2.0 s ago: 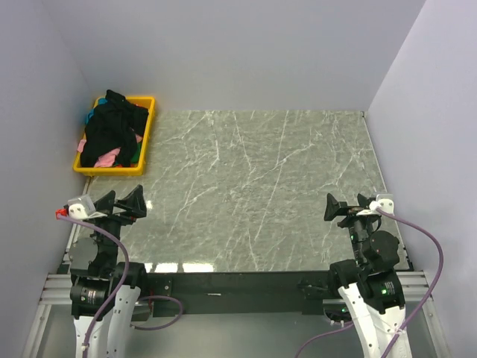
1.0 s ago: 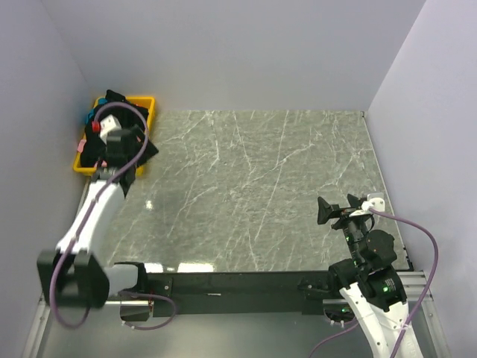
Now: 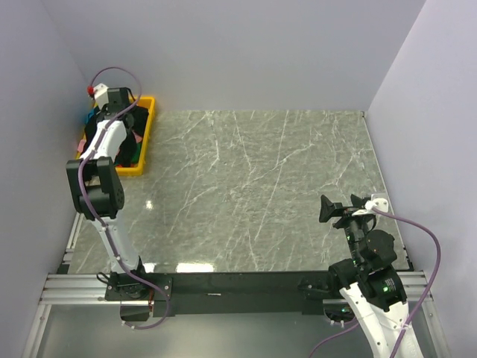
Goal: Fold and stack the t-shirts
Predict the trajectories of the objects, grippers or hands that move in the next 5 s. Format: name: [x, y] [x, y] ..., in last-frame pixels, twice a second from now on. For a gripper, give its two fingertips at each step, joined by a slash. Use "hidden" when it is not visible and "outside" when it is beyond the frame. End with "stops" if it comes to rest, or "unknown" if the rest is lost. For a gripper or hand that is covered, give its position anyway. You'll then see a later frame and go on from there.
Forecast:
black t-shirt: [115, 128] [196, 112] [237, 191] [235, 219] [235, 219] [236, 216] [239, 206] [240, 207] [240, 207] [242, 205] [258, 198]
robot's left gripper: [121, 125]/[121, 125] [201, 76]/[201, 76] [179, 143]/[196, 141] [171, 196]/[192, 190] [177, 212]/[197, 207] [175, 210]/[195, 207] [176, 209]/[196, 206] [191, 219]/[209, 216] [193, 219]/[208, 213] [203, 208]/[214, 203] [189, 193]/[189, 193]
robot's right gripper: [323, 194]/[349, 194] [344, 191]/[373, 189] [314, 183]/[339, 177] [272, 189]/[293, 189] [247, 211]/[265, 211] [248, 194]/[248, 194] [264, 119]/[279, 130] [273, 171]/[292, 176] [271, 199]/[287, 204] [272, 201]/[276, 202] [308, 188]/[308, 188]

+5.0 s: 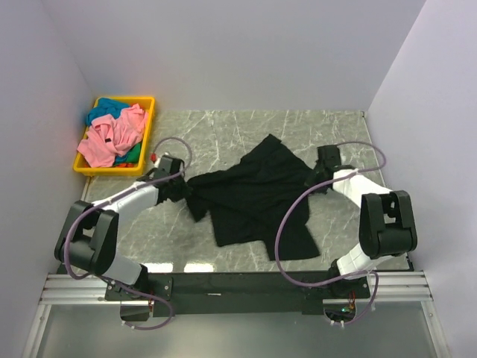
black t-shirt: [259, 198] [258, 183] [256, 181] [255, 181] [255, 181] [255, 180] [253, 180] [250, 184] [250, 184] [258, 184] [267, 184]
robot's left gripper: [189, 193]/[189, 193] [182, 147]/[185, 146] [186, 167]/[207, 163] [200, 235]/[221, 233] [204, 231]/[217, 230] [211, 225]/[211, 225] [181, 197]/[182, 197] [181, 222]/[206, 225] [176, 225]/[197, 215] [173, 222]/[194, 211] [147, 202]/[168, 189]
robot's right gripper: [308, 188]/[308, 188] [316, 157]/[327, 163] [277, 192]/[292, 194] [277, 201]/[291, 203] [280, 200]/[293, 203] [290, 199]/[301, 205] [315, 198]/[323, 207] [294, 196]/[305, 201] [243, 199]/[254, 199] [277, 188]/[288, 192] [238, 212]/[253, 208]

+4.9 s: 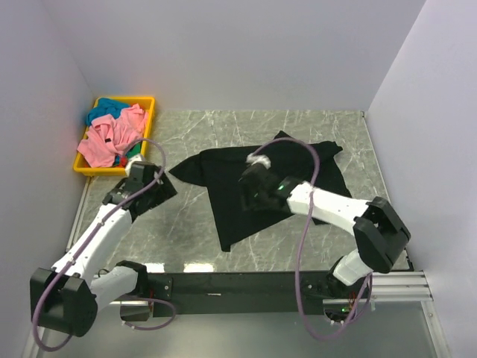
robot's left gripper: [153, 203]/[173, 191] [141, 201]/[161, 189] [143, 199]/[162, 188] [147, 197]/[166, 187] [152, 197]/[171, 188] stops
robot's right gripper: [245, 204]/[260, 201] [217, 239]/[229, 230] [221, 234]/[221, 234] [263, 185]/[263, 185] [274, 196]/[283, 197] [271, 199]/[280, 195] [264, 195]/[272, 189] [264, 199]/[271, 193] [263, 194]/[269, 188] [262, 185]/[266, 181] [264, 188]/[264, 188]

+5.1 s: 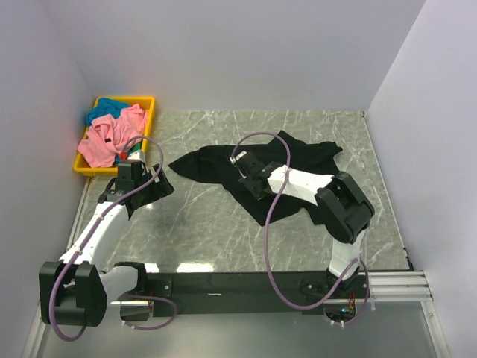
black t-shirt: [273, 178] [265, 184] [256, 189] [255, 189] [253, 186] [250, 180] stops
robot's left gripper: [153, 197]/[173, 188] [149, 199]/[168, 189] [155, 198]/[172, 187] [195, 209]/[206, 203] [194, 189]/[204, 184] [170, 192]/[187, 184] [162, 219]/[176, 211] [170, 212]/[170, 212] stops
robot's right gripper: [261, 192]/[261, 192] [190, 210]/[190, 210] [205, 207]/[215, 204] [308, 191]/[317, 195] [314, 194]/[323, 199] [315, 194]/[327, 200] [313, 199]/[326, 205] [316, 202]/[328, 208] [328, 211]/[339, 218] [327, 221]/[337, 228] [328, 223]/[329, 224]

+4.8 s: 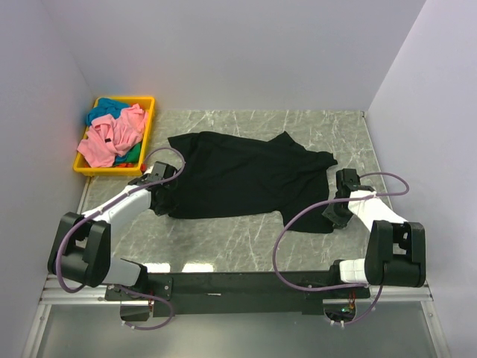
black t-shirt: [250, 180] [251, 174] [264, 130] [285, 144] [265, 201] [256, 209] [250, 207] [248, 205] [248, 208] [247, 211] [247, 212]
robot's left gripper: [170, 211]/[170, 211] [170, 208]/[170, 208] [162, 107]/[162, 107] [95, 100]/[95, 100] [140, 110]/[140, 110] [170, 150]/[170, 150] [173, 141]/[173, 141] [170, 143]/[170, 143] [168, 146]/[168, 146] [168, 164]/[168, 164] [168, 170]/[168, 170]
robot's right gripper: [327, 222]/[333, 226] [328, 217]/[328, 217] [378, 104]/[378, 104] outside [435, 97]/[435, 97] [334, 137]/[334, 137] [324, 134]/[324, 134] [324, 151]/[324, 151] [321, 157]/[321, 157] [319, 182]/[319, 182] [322, 186]/[322, 186]

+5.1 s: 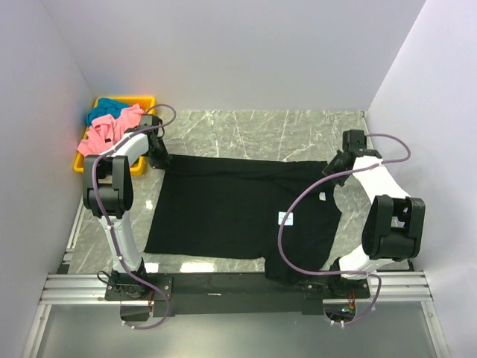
robot's left gripper: [167, 168]/[167, 168] [166, 168]/[166, 168] [166, 176]/[166, 176] [162, 175]/[166, 173] [159, 159]/[171, 153] [173, 162]/[181, 157] [174, 163]/[181, 159] [174, 163]/[181, 159] [174, 163]/[179, 160] [173, 164]/[178, 161] [171, 162]/[182, 156]
robot's right gripper: [324, 180]/[324, 180] [326, 178]/[326, 178] [325, 194]/[325, 194] [322, 186]/[331, 194] [334, 159]/[340, 167] [325, 159]/[330, 167] [322, 158]/[327, 165] [321, 157]/[325, 162] [325, 161]/[325, 161] [333, 165]/[333, 165] [339, 162]/[340, 164]

